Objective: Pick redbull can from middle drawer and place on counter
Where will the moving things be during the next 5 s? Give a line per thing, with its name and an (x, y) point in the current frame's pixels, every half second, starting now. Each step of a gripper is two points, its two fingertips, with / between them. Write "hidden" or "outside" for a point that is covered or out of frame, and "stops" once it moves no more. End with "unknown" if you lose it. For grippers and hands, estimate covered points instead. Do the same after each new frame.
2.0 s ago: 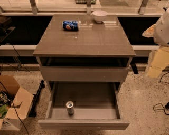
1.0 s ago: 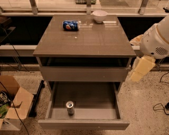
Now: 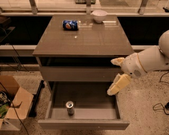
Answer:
silver Red Bull can: (70, 108) (70, 108) (70, 108) (70, 108) (70, 108) (70, 108) (70, 108) (70, 108) (70, 108) (72, 108) (76, 107)
robot gripper: (109, 93)/(111, 61) (104, 95)/(108, 64) (96, 98)/(101, 70) (90, 104)/(96, 78) (83, 109)/(91, 86) (77, 113)/(86, 92) (71, 115)/(81, 95) (67, 114)/(76, 98) (65, 111)/(71, 100) (66, 108)/(69, 101) (71, 103)/(73, 99)

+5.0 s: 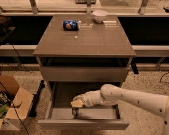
silver Red Bull can: (76, 107) (87, 93) (98, 79) (102, 67) (105, 55) (107, 44) (104, 34) (95, 31) (88, 31) (85, 30) (85, 30)
robot gripper: (71, 103)/(73, 99) (81, 89)/(83, 84) (92, 75)/(94, 70) (95, 64)/(96, 58) (97, 52)/(99, 46) (98, 41)/(99, 35) (95, 32)/(96, 25) (87, 30)/(89, 23) (80, 30)/(82, 22) (78, 29)/(80, 21) (78, 29)/(81, 21)

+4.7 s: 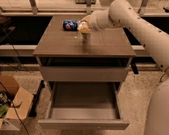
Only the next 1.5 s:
silver Red Bull can: (85, 30) (86, 30) (91, 35) (89, 37)
robot gripper: (78, 29)/(80, 21) (78, 29)/(81, 21) (78, 33)/(84, 23) (77, 39)/(86, 21)

